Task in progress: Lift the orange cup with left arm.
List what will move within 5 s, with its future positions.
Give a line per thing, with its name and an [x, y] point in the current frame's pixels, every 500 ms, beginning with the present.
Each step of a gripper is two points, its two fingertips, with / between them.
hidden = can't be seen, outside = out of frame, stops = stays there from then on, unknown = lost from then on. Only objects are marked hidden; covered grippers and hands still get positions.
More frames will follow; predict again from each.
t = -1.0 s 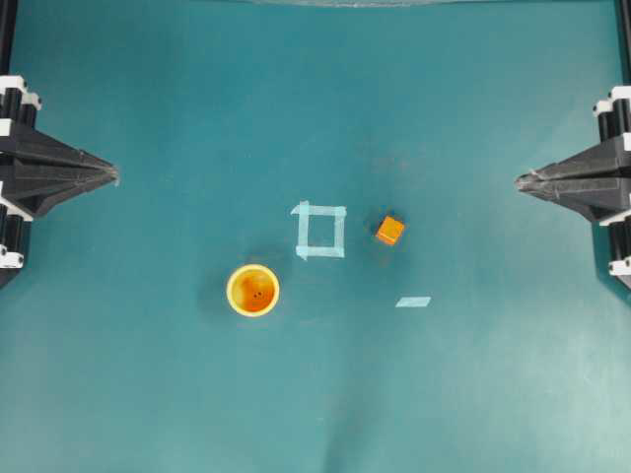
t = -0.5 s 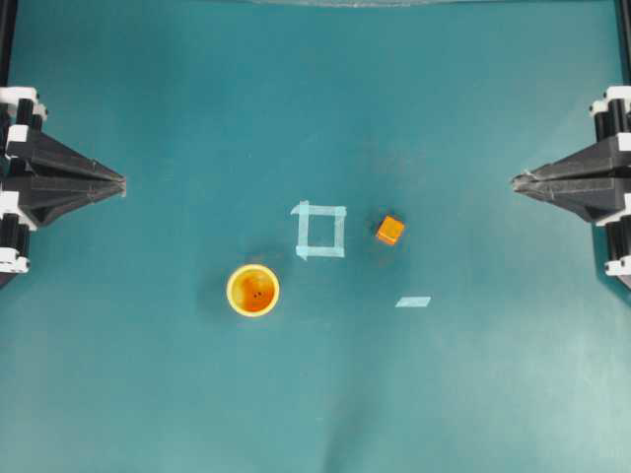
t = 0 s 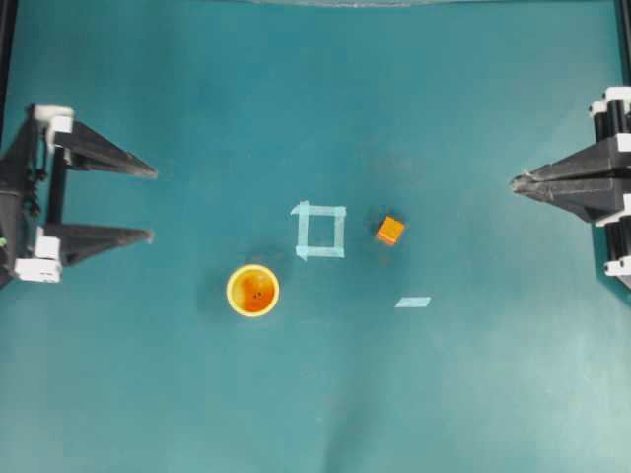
orange cup: [252, 290] [252, 290] [252, 290] [252, 290] [253, 290] [255, 289] [256, 281] [258, 272] [251, 260] [249, 247] [249, 246]
robot's left gripper: [153, 164]/[146, 238] [196, 203]/[187, 275] [220, 234]/[211, 301] [234, 252]/[227, 315] [256, 267]/[249, 329] [275, 270]/[268, 332] [275, 273]/[270, 321] [281, 261]/[273, 314] [277, 242]/[266, 300] [273, 227]/[264, 287] [273, 226]/[263, 286]

